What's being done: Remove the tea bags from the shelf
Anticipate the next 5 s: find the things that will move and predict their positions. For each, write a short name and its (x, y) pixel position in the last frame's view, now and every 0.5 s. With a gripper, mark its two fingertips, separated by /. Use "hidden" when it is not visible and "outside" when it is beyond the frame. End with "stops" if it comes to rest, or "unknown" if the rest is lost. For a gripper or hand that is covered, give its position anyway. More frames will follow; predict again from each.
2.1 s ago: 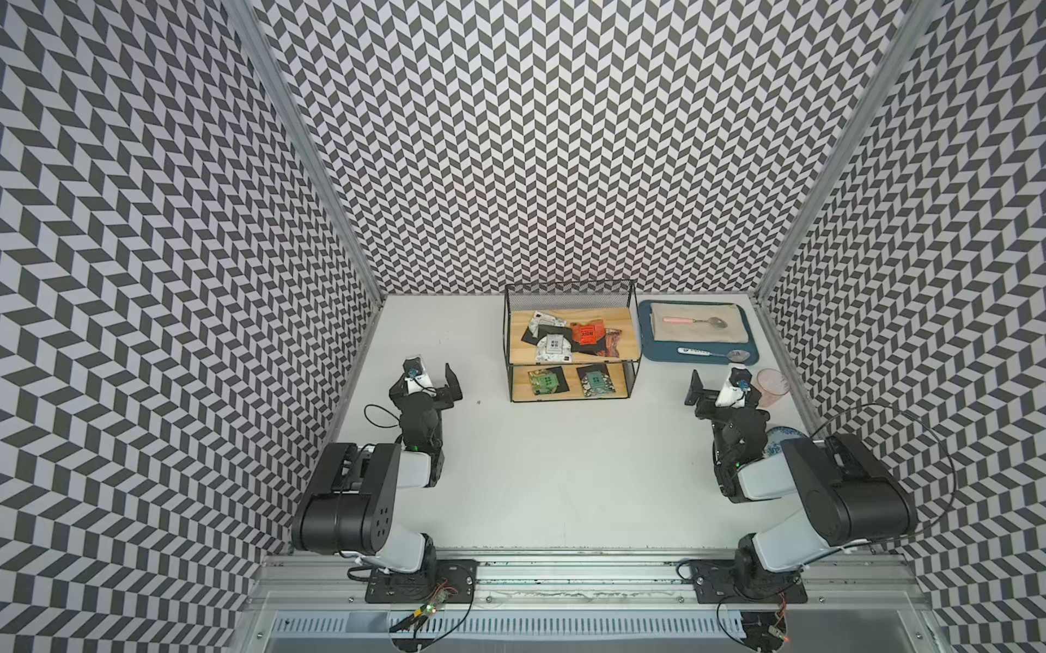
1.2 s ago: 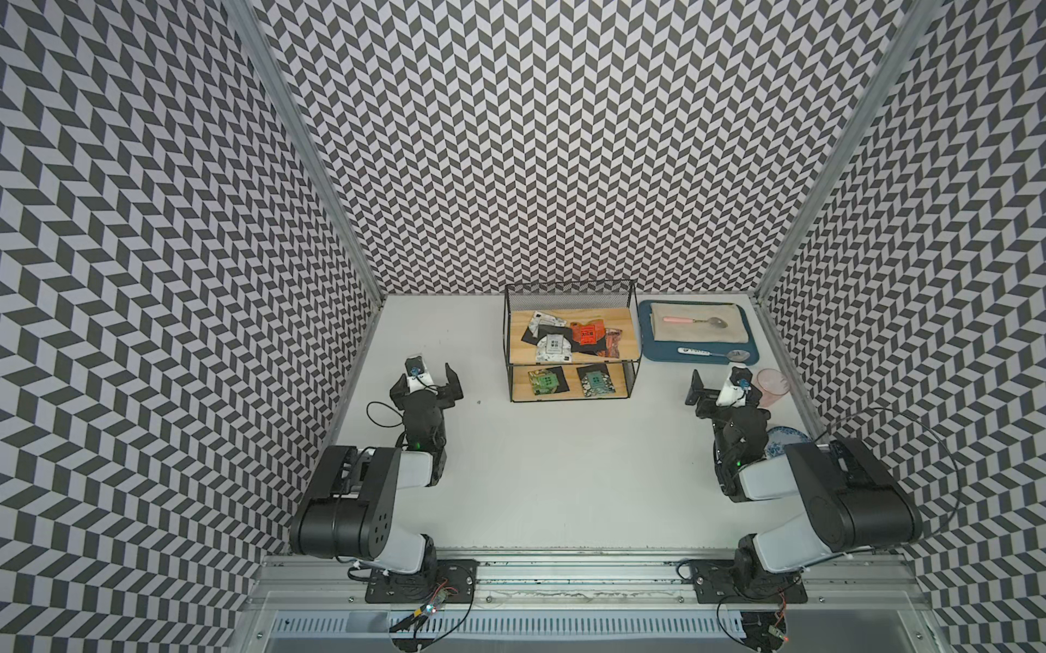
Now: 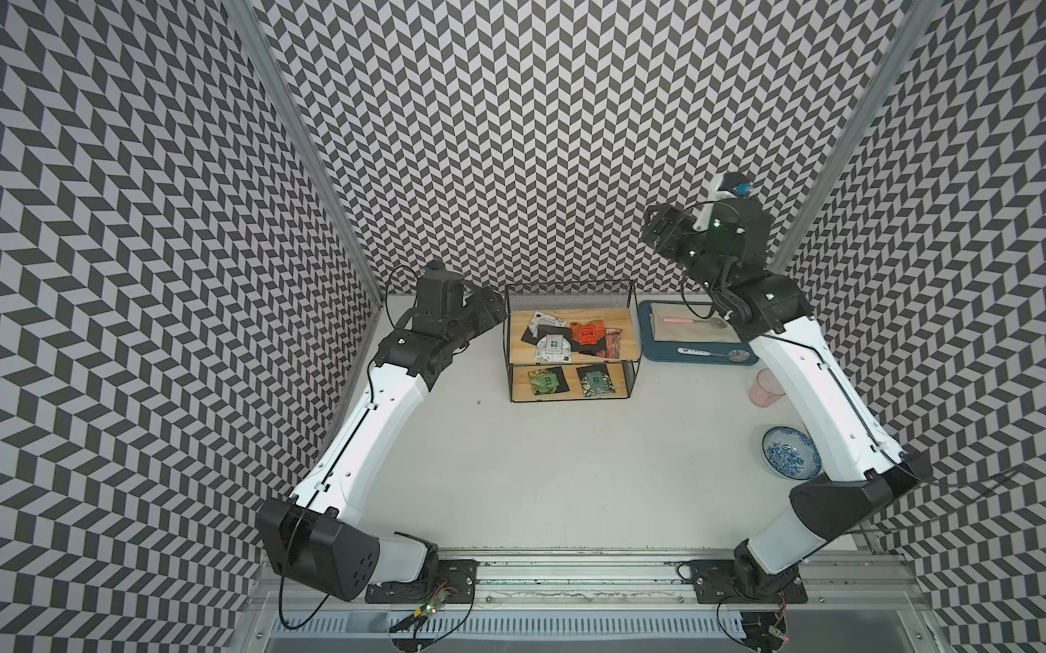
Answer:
white-label tea bag: (554, 348) (554, 348) (554, 348) (554, 348) hidden hidden hidden hidden hidden (696, 401) (686, 419)
robot's left gripper: (470, 317)/(501, 299) (476, 346)/(505, 334) (475, 347)/(503, 336) (468, 346)/(496, 335) (468, 346)/(496, 334) (468, 346)/(496, 334) (469, 346)/(497, 335) (470, 346)/(498, 335) (480, 349)/(508, 340) stops
robot's right gripper: (648, 210)/(686, 228) (562, 303)/(599, 306) (531, 338)/(571, 336) (533, 341)/(573, 338) (538, 345)/(570, 341) (544, 344)/(564, 341) (549, 339)/(558, 338) (559, 315)/(567, 314) (710, 323)/(718, 327) (699, 395)/(705, 398) (687, 416)/(696, 420)

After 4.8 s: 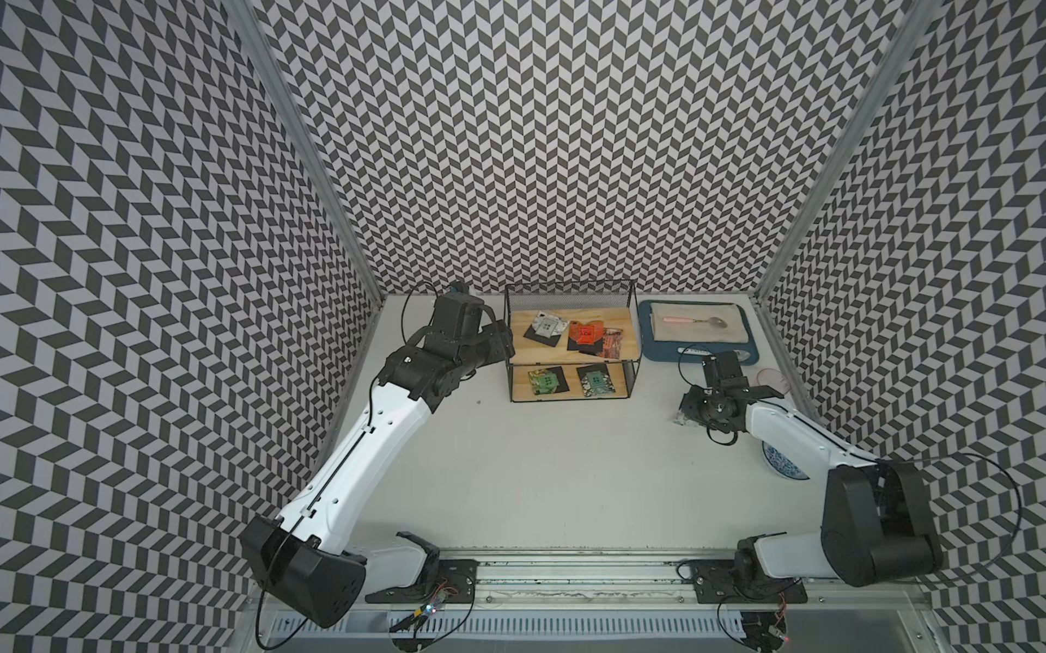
robot's right gripper: (690, 408)/(698, 412) (684, 421)/(703, 429) (685, 370)/(714, 383) (623, 330)/(661, 335) (574, 326)/(616, 325) (575, 325)/(612, 323) (572, 330)/(607, 327) (572, 334)/(603, 330) (577, 333)/(597, 330) (581, 332)/(592, 331) (579, 320)/(590, 319)

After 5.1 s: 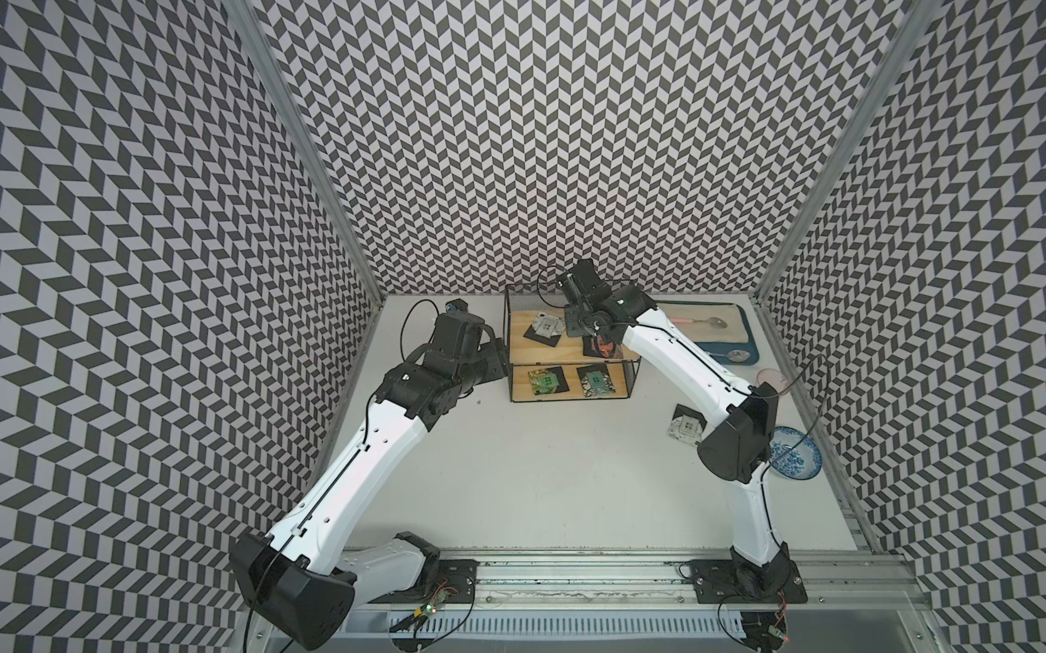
robot's right gripper: (580, 317)/(591, 316) (608, 301)/(618, 301) (701, 336)/(710, 339) (675, 416)/(684, 419) (662, 423)/(676, 428) (669, 423)/(684, 429) (636, 343)/(669, 348) (590, 334)/(634, 334) (583, 341)/(625, 339) (585, 344)/(621, 342) (594, 344)/(613, 342)

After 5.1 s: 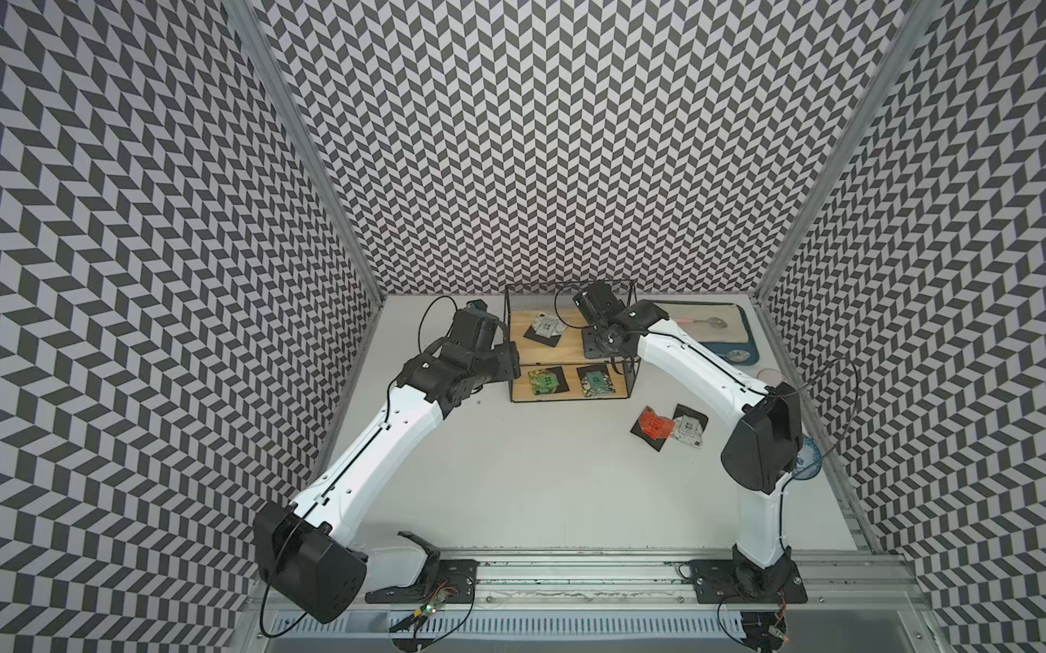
orange-label tea bag: (601, 343) hidden hidden hidden hidden hidden (683, 423) stops
robot's left gripper: (488, 361)/(518, 356) (487, 360)/(517, 355) (484, 357)/(514, 352) (488, 359)/(517, 355) (485, 354)/(511, 350) (486, 354)/(511, 350) (487, 354)/(511, 350) (487, 354)/(511, 350) (486, 353)/(512, 349) (528, 298)/(566, 297) (530, 327)/(570, 327)
robot's right gripper: (595, 344)/(612, 342) (600, 339)/(608, 338) (616, 315)/(624, 316) (690, 333)/(699, 336) (690, 385)/(699, 388) (680, 404)/(690, 408) (676, 419)/(692, 425) (679, 395)/(709, 408) (663, 341)/(697, 351) (650, 335)/(682, 341) (646, 338)/(677, 344)

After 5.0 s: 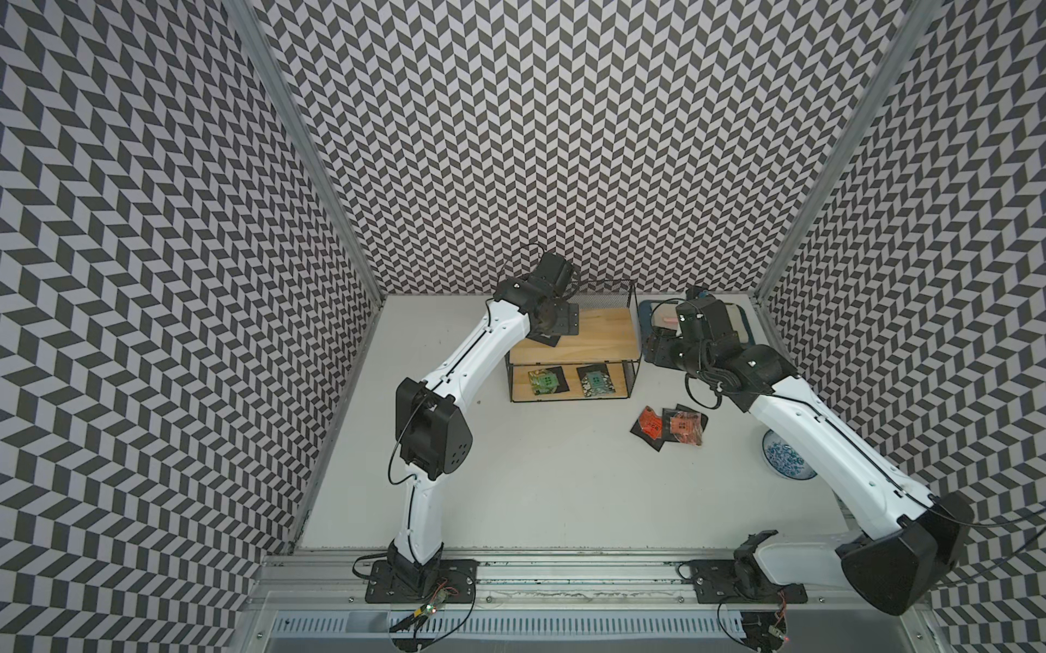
white-label tea bag: (546, 330) (546, 330) hidden (549, 326) (551, 322) hidden hidden (492, 462) hidden (490, 462) (492, 462)
robot's left gripper: (530, 324)/(571, 324) (533, 325)/(569, 326) (541, 324)/(562, 325) (550, 323)/(561, 323) (549, 315)/(559, 316) (508, 382)/(521, 381) (485, 451)/(498, 449) (480, 472)/(498, 468) (478, 466)/(509, 457) (496, 433)/(520, 419) (518, 440)/(525, 422)
robot's right gripper: (647, 339)/(678, 344) (646, 339)/(677, 345) (646, 339)/(677, 345) (646, 339)/(677, 345) (646, 339)/(677, 345) (644, 340)/(675, 345) (632, 369)/(662, 370) (614, 410)/(643, 407) (599, 423)/(624, 421) (593, 424)/(615, 427) (610, 411)/(631, 415)

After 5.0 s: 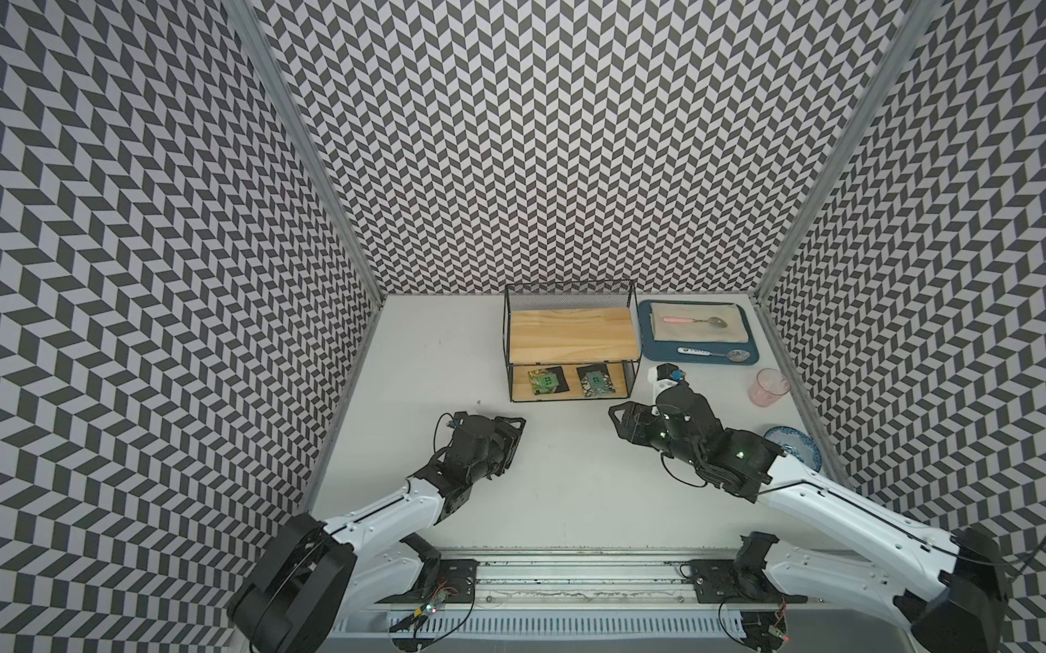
green-label tea bag: (547, 380) (547, 380) (547, 380) (547, 380) (547, 380) (547, 380) (548, 380) (551, 379) (553, 388) (541, 424) (521, 460)
robot's left gripper: (518, 440)/(525, 422) (531, 425)/(532, 407) (539, 401)/(539, 387) (537, 399)/(536, 386) (538, 398)/(538, 387) (539, 395)/(538, 385) (539, 393)/(539, 390) (540, 392)/(540, 392) (547, 393)/(547, 393) (524, 431)/(524, 431) (504, 472)/(504, 471)
robot's right gripper: (610, 411)/(631, 415) (634, 409)/(655, 414) (643, 409)/(665, 414) (647, 407)/(669, 412) (649, 405)/(671, 411) (650, 405)/(672, 411) (650, 405)/(672, 411) (650, 405)/(672, 411) (648, 405)/(671, 411) (647, 406)/(669, 411) (640, 408)/(661, 412)

